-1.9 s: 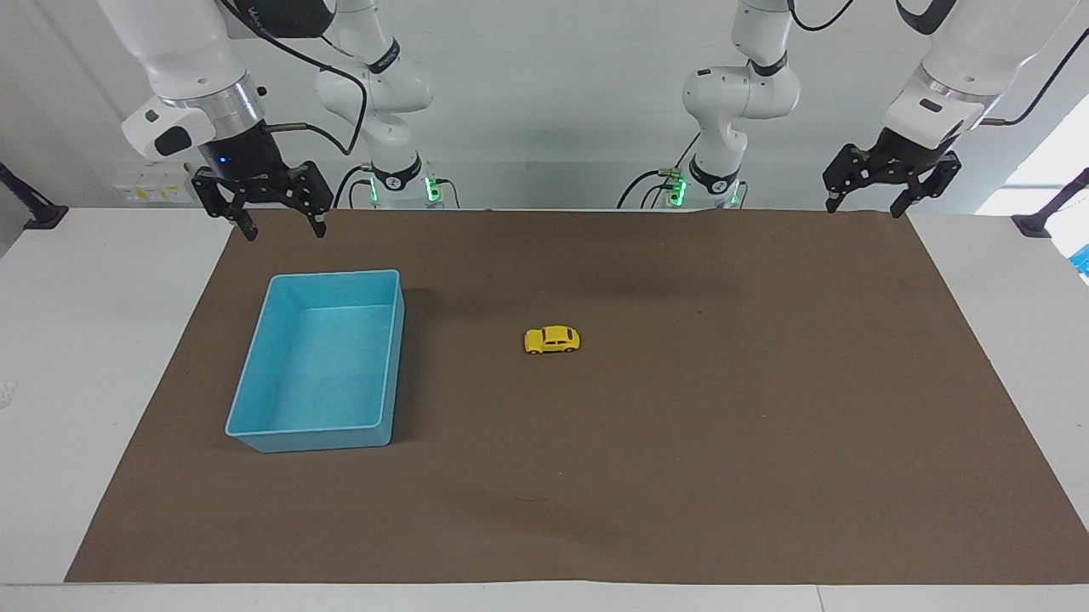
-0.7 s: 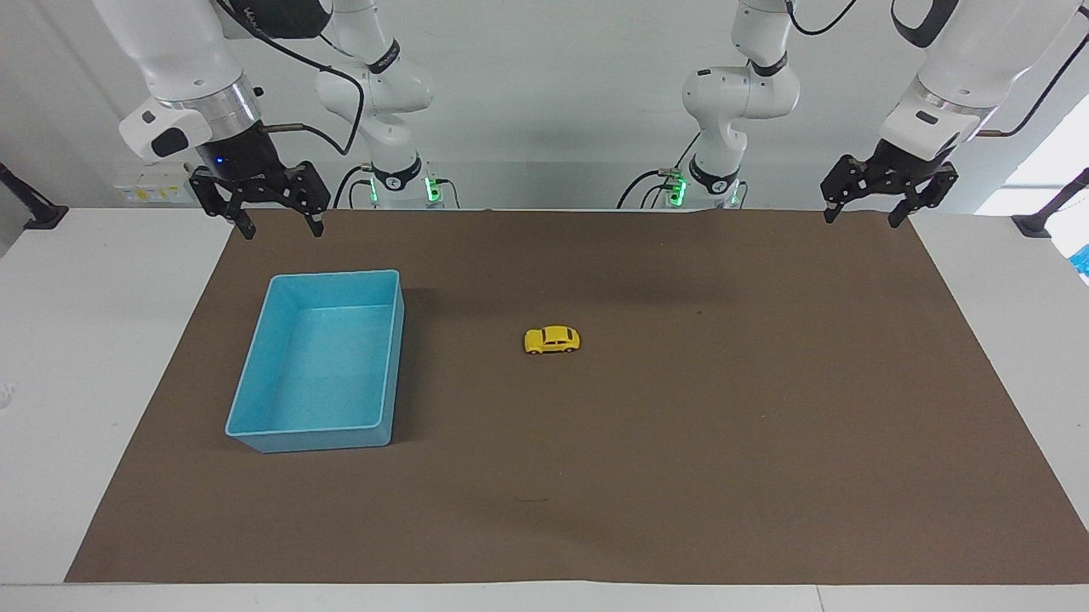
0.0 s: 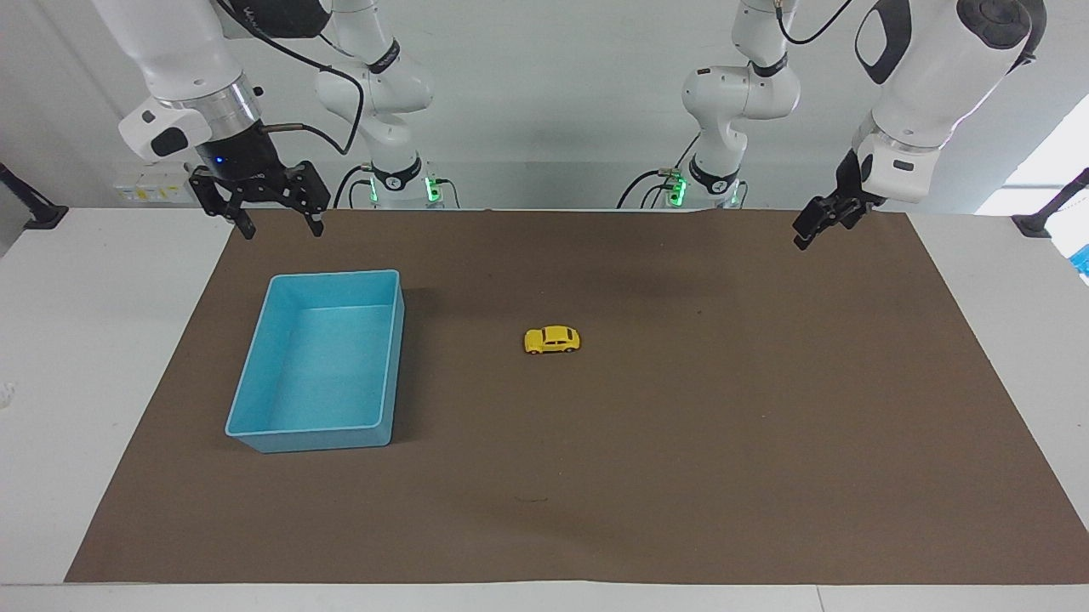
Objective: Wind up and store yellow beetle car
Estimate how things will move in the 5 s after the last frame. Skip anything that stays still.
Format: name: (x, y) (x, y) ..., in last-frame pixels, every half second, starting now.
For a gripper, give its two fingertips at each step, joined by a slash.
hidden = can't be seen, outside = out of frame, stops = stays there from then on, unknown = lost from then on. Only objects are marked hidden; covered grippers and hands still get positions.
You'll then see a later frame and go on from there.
yellow beetle toy car: (551, 340) (551, 340) (551, 340) (551, 340) (551, 340) (551, 340) (551, 340) (551, 340) (551, 343) (556, 345) (584, 345)
robot's left gripper: (804, 246)/(845, 226) (796, 265)/(811, 228) (745, 277)/(744, 236) (689, 302)/(681, 260) (628, 344)/(619, 303) (572, 355)/(563, 317) (560, 358)/(550, 322) (559, 360)/(550, 324) (554, 351)/(550, 336) (558, 351)/(555, 335) (588, 353)/(584, 337)

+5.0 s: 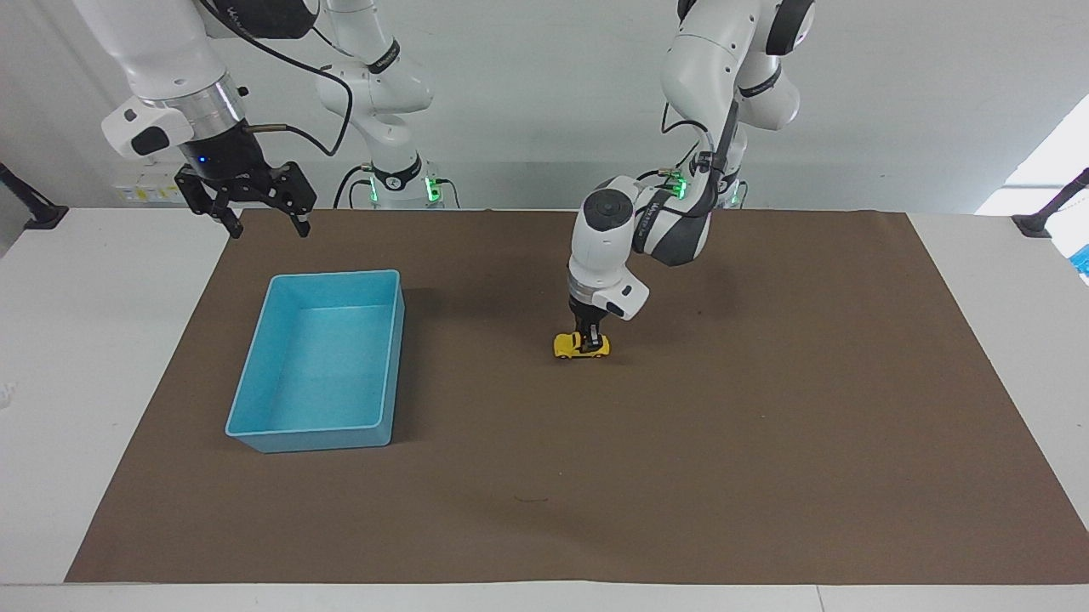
yellow beetle toy car: (582, 345) (608, 347) (564, 348) (511, 349) (433, 354) stops
robot's left gripper: (586, 353)/(582, 336) (615, 355)/(610, 339) (626, 364)/(617, 329) (626, 354)/(616, 314) (641, 363)/(634, 322) (695, 354)/(698, 315) (728, 341)/(749, 310) (759, 318)/(804, 303) (802, 290)/(857, 290) (827, 237)/(888, 241) (825, 215)/(888, 220)
robot's right gripper: (240, 233)/(303, 232) (239, 233)/(302, 232) (238, 233)/(301, 232) (238, 233)/(301, 232) (241, 233)/(304, 232) (242, 233)/(306, 232) (238, 232)/(301, 232) (248, 233)/(313, 228) (272, 230)/(337, 219) (288, 225)/(348, 199) (305, 228)/(350, 189)

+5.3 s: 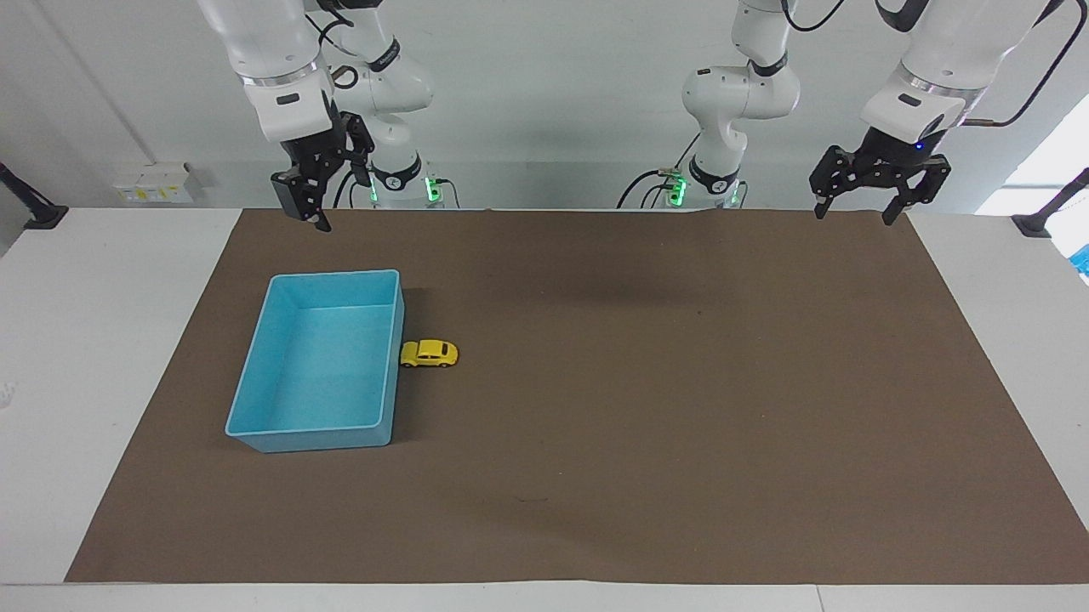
robot's right gripper: (327, 227)/(364, 186) (360, 225)/(376, 182) (374, 227)/(377, 185) (382, 237)/(383, 194) (398, 259)/(397, 216) (400, 278)/(400, 235) (405, 306)/(404, 263) (409, 320)/(409, 278) (413, 330)/(412, 289) (415, 340)/(415, 299) (424, 355)/(423, 316)

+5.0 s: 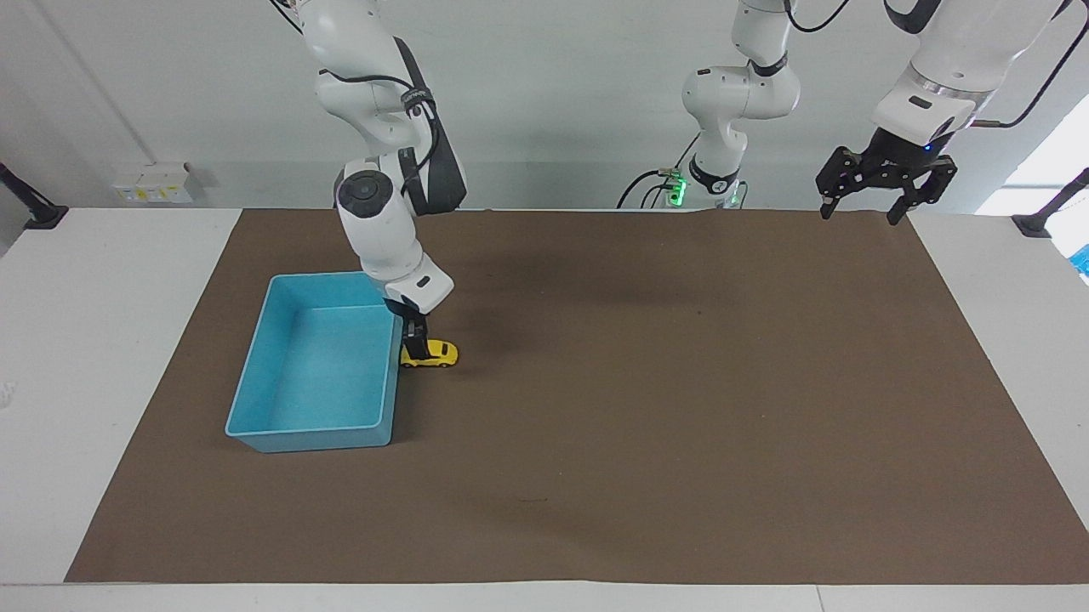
yellow beetle toy car: (429, 354) (429, 354) (429, 354) (429, 354) (429, 354) (430, 353) (439, 352) (449, 348) (418, 332) (370, 325) (328, 326)
robot's right gripper: (424, 357)/(423, 317) (424, 362)/(424, 323) (429, 369)/(428, 330) (437, 371)/(435, 332) (438, 369)/(436, 333) (438, 363)/(437, 343) (450, 363)/(449, 343) (460, 358)/(459, 337) (436, 344)/(437, 322) (379, 334)/(381, 312) (325, 337)/(327, 314)

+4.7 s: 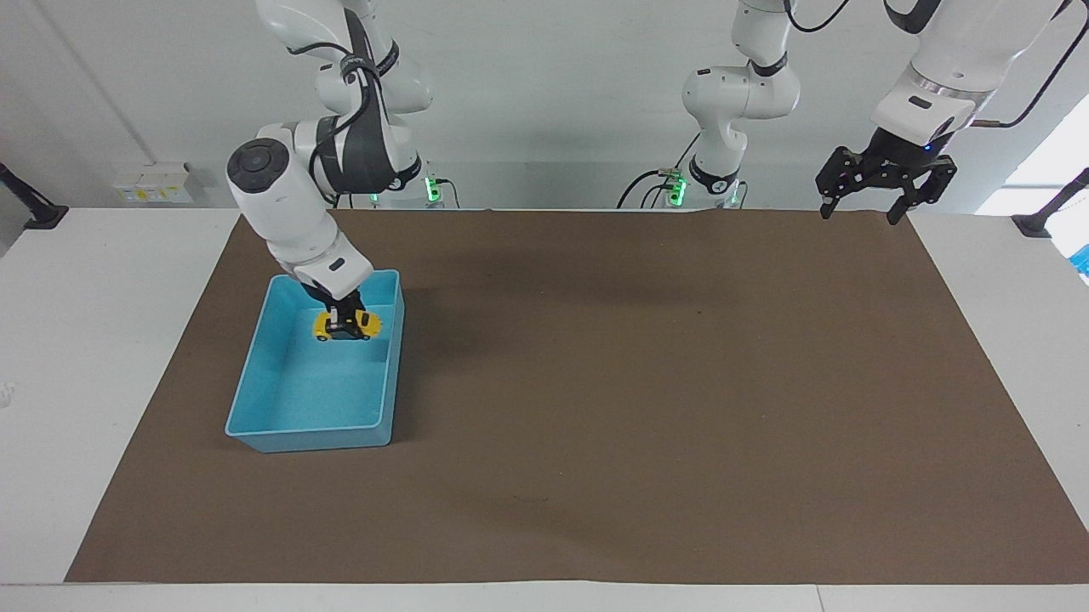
yellow beetle toy car: (345, 325) (315, 327) (319, 335) (328, 345) (336, 350) stops
robot's right gripper: (355, 336)/(357, 314) (324, 337)/(326, 315) (328, 345)/(330, 323) (338, 354)/(340, 333) (344, 360)/(345, 340) (346, 362)/(348, 342) (347, 365)/(349, 340) (343, 371)/(346, 332) (332, 365)/(335, 323) (320, 359)/(324, 315) (304, 347)/(311, 303)

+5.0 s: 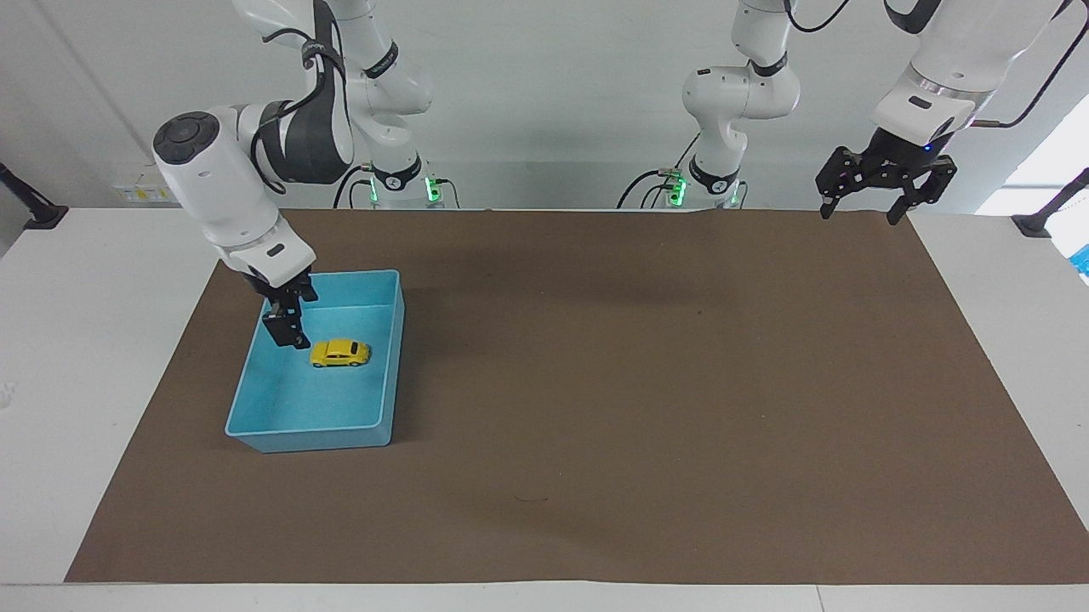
robot's right gripper: (304, 345)/(311, 302) (296, 335)/(304, 293) (295, 325)/(304, 284) (296, 309)/(305, 270) (261, 299)/(286, 261) (251, 276)/(299, 240) (252, 249)/(313, 223) (253, 229)/(317, 214) (257, 216)/(320, 212) (252, 210)/(315, 208) (249, 210)/(313, 208)

